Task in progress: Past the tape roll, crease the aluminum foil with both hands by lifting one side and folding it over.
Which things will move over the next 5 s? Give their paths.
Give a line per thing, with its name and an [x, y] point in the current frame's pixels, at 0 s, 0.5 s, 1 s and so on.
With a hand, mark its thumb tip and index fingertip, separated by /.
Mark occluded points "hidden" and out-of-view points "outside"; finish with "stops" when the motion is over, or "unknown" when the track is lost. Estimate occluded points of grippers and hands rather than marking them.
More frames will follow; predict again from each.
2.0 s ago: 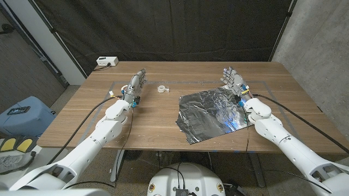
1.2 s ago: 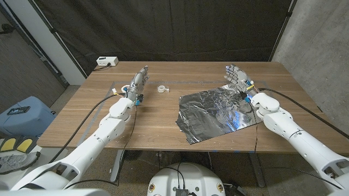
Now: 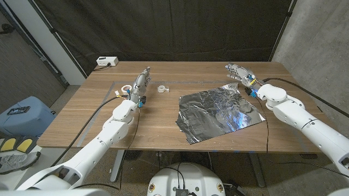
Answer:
left hand: [146, 73]/[149, 67] [148, 73]/[152, 67] [151, 74]/[153, 68] [155, 75]/[158, 68] [160, 76]/[163, 69] [164, 77]/[168, 69] [169, 78]/[172, 70] [174, 81]/[178, 72] [179, 84]/[183, 77] [183, 88]/[188, 81] [185, 91]/[189, 84]
right hand: [226, 66]/[229, 64] [227, 66]/[229, 64] [227, 68]/[230, 66] [228, 69]/[230, 66] [228, 70]/[231, 67] [228, 71]/[232, 68] [230, 73]/[233, 69] [231, 75]/[234, 71] [232, 77]/[236, 73] stops

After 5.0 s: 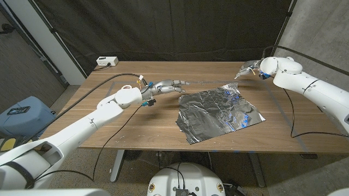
left hand: [185, 91]/[189, 84] [187, 92]/[190, 87] [185, 94]/[190, 92] [184, 95]/[189, 95] [183, 96]/[189, 98] [183, 98]/[189, 100] [183, 100]/[190, 102] [184, 102]/[190, 103] stops

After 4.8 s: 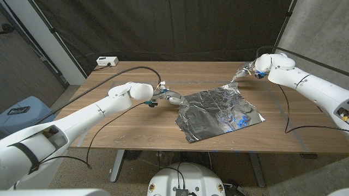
robot's right hand: [234, 78] [234, 80] [233, 82] [232, 83] [233, 86] stops

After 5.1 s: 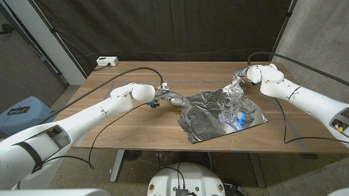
aluminum foil sheet: [219, 113] [219, 112] [220, 111] [221, 110] [222, 109] [223, 108] [222, 107] [221, 107] [220, 108] [219, 109] [218, 111]
right hand: [232, 84]/[232, 82] [232, 84]/[232, 82] [232, 81]/[232, 79] [232, 78]/[232, 76] [230, 76]/[230, 73] [228, 73]/[228, 71] [225, 68]/[225, 65] [223, 67]/[222, 64] [220, 67]/[220, 64] [218, 67]/[217, 64] [215, 66]/[214, 64]

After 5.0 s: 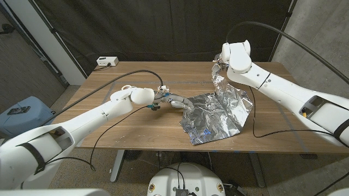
aluminum foil sheet: [218, 111] [216, 111] [214, 112] [213, 114] [212, 115] [213, 115] [213, 116] [212, 116] [211, 117] [211, 120] [210, 122]
right hand: [215, 66]/[214, 64] [214, 68]/[213, 65] [212, 70]/[211, 67] [209, 74]/[209, 71] [206, 78]/[206, 76] [196, 79]/[202, 79] [189, 78]/[196, 82] [186, 77]/[194, 83] [184, 77]/[192, 84] [185, 78]/[191, 86] [185, 79]/[190, 88]

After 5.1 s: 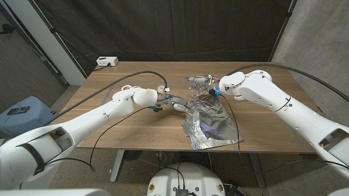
left hand: [188, 110]/[197, 108] [186, 108]/[195, 108] [184, 105]/[192, 108] [183, 102]/[191, 107] [181, 98]/[191, 104] [181, 96]/[192, 102] [184, 101]/[194, 105] [185, 106]/[195, 109] [184, 109]/[193, 111] stops

